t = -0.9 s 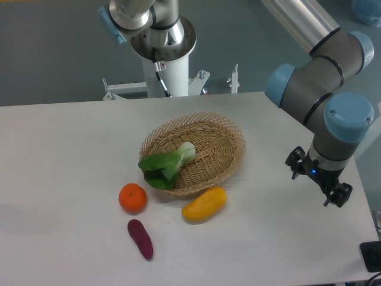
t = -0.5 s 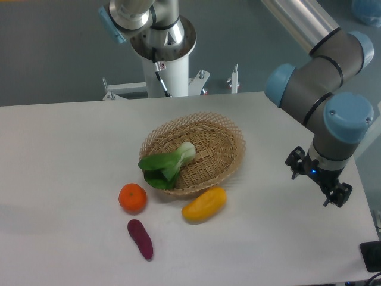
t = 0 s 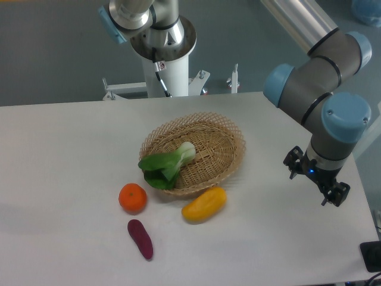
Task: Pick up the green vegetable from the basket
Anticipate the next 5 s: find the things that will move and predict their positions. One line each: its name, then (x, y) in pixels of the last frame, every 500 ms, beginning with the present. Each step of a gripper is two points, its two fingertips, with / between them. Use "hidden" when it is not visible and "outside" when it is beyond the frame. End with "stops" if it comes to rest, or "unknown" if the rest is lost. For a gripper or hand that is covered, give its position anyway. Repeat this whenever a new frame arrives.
green bok choy: (167, 166) (167, 166) (167, 166) (167, 166) (167, 166) (167, 166) (167, 166) (165, 165) (173, 170) (197, 184) (232, 199)
gripper: (322, 201)/(293, 176) (319, 200)/(289, 177) (282, 185)/(255, 162) (235, 169)/(213, 147) (204, 165)/(183, 143) (193, 164)/(173, 142) (186, 165)/(166, 143) (180, 161)/(169, 151) (184, 164)/(176, 156) (212, 172)/(202, 165) (248, 197)/(236, 190)

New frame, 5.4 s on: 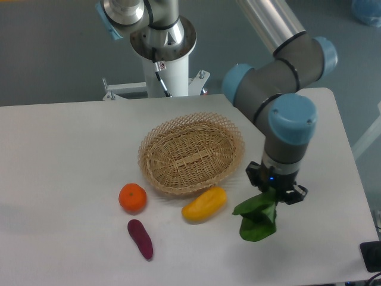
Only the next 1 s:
green bok choy: (262, 211) (287, 213) (298, 216)
gripper: (276, 203)/(263, 196) (301, 203)/(288, 195) (311, 206)/(297, 198)

